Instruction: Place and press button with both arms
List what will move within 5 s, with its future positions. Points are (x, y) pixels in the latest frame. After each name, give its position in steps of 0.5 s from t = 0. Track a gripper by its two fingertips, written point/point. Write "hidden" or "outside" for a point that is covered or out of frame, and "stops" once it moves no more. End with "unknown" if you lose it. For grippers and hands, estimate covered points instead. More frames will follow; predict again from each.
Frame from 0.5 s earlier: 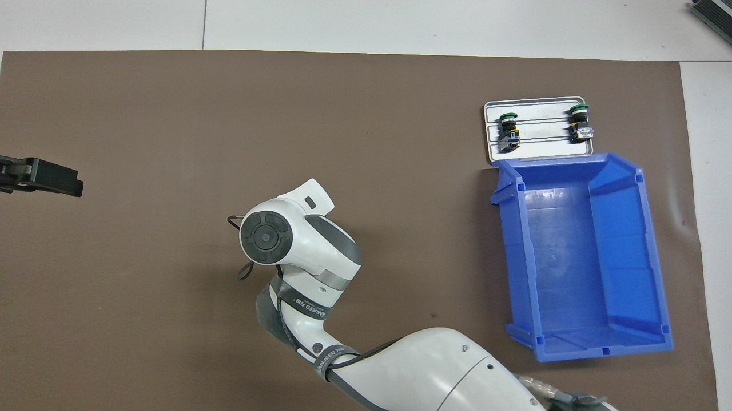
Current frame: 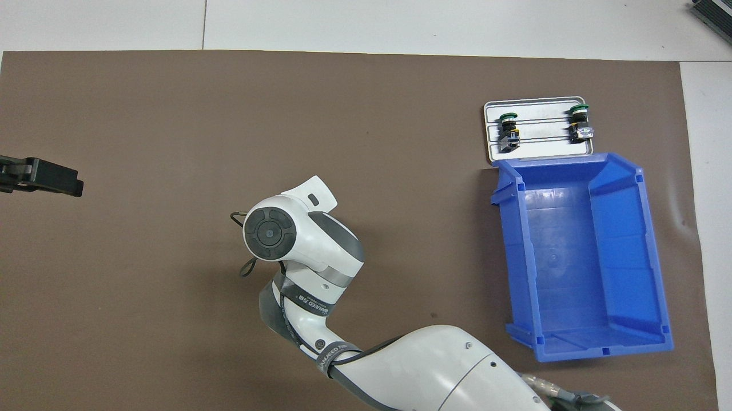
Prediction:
green push button: hidden hidden hidden hidden (435, 131) (555, 144) (620, 177) hidden hidden hidden hidden
robot's right gripper: (305, 209)/(293, 208) (311, 201)/(305, 200) (313, 196)/(311, 196) (337, 168)/(337, 168) (429, 116)/(428, 116) (547, 120)/(547, 120) (610, 164)/(610, 164) (597, 176)/(597, 176) (577, 178)/(577, 178) (560, 184)/(560, 184) (551, 194)/(549, 194)

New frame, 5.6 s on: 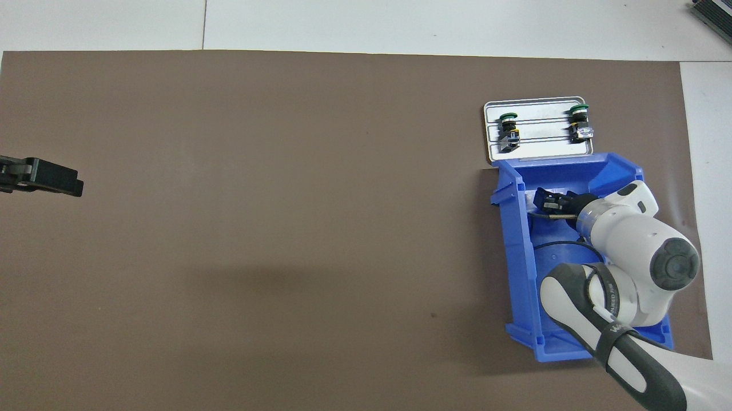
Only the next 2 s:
robot's right gripper: (567, 194)/(539, 191) (596, 187)/(555, 182) (655, 184)/(603, 177) (692, 190)/(632, 183) (714, 179)/(651, 172)

